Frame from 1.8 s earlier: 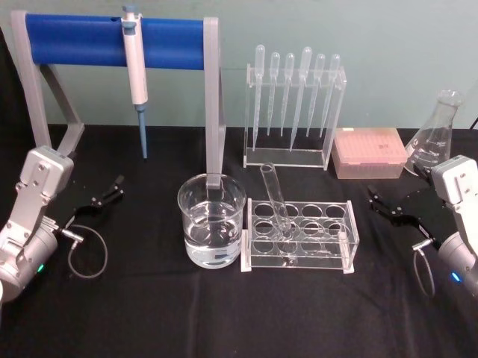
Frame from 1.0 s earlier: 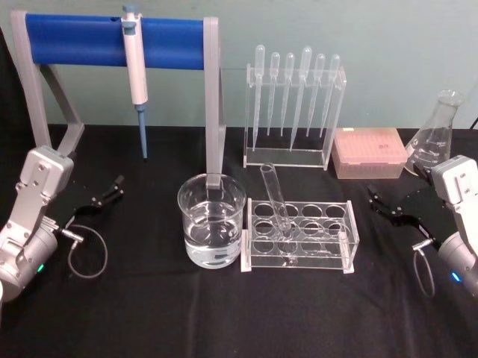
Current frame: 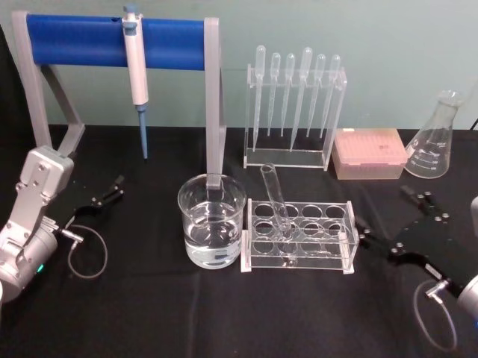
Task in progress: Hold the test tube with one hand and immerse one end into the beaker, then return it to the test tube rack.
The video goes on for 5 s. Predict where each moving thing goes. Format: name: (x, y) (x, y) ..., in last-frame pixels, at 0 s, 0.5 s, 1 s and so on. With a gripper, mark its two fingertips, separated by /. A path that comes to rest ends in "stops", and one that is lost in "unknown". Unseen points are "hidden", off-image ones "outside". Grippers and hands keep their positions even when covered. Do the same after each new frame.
glass test tube: (279, 213) (279, 213) (279, 213) (279, 213) (281, 208) (290, 185) (303, 155) stops
robot's right gripper: (358, 224)/(401, 194) (293, 231)/(327, 192) (265, 218)/(293, 180) (261, 209)/(282, 181) (268, 197)/(276, 186) (278, 172)/(285, 163) (295, 139)/(303, 131) stops

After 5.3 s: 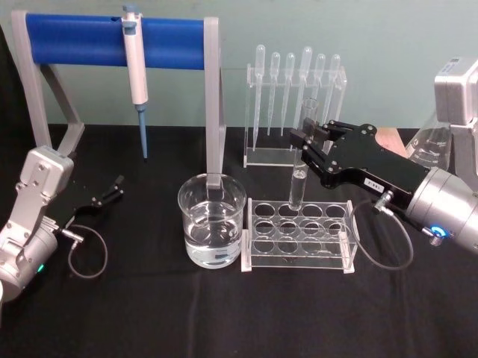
glass test tube: (303, 155) (303, 155) (303, 155) (303, 155) (294, 148) (284, 140) (255, 131) (220, 144) (211, 170) (211, 189) (211, 193)
robot's right gripper: (295, 139)/(304, 131) (295, 139)/(304, 131) (295, 139)/(304, 131) (295, 139)/(304, 131) (295, 139)/(304, 131) (294, 138)/(303, 130) (245, 111)/(253, 103) (210, 127)/(218, 119) (201, 161)/(209, 153) (202, 181)/(209, 173) (202, 181)/(210, 173)

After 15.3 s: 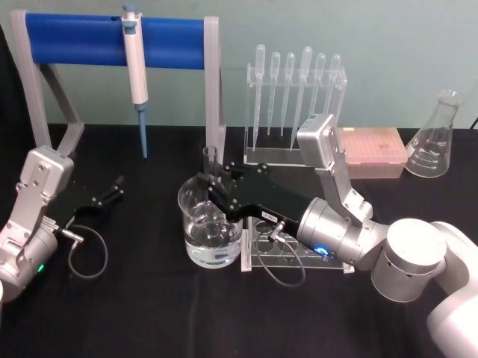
glass test tube: (211, 193) (237, 175) (262, 157) (288, 139) (296, 161) (295, 174) (297, 186) (294, 198) (293, 210) (280, 213) (279, 213)
robot's right gripper: (202, 181)/(209, 172) (201, 161)/(209, 152) (218, 114)/(226, 104) (279, 125)/(289, 115) (289, 146)/(298, 138) (289, 159)/(298, 151) (291, 169)/(300, 162) (287, 184)/(295, 176) (286, 199)/(294, 191) (282, 218)/(303, 198) (341, 218)/(383, 191)

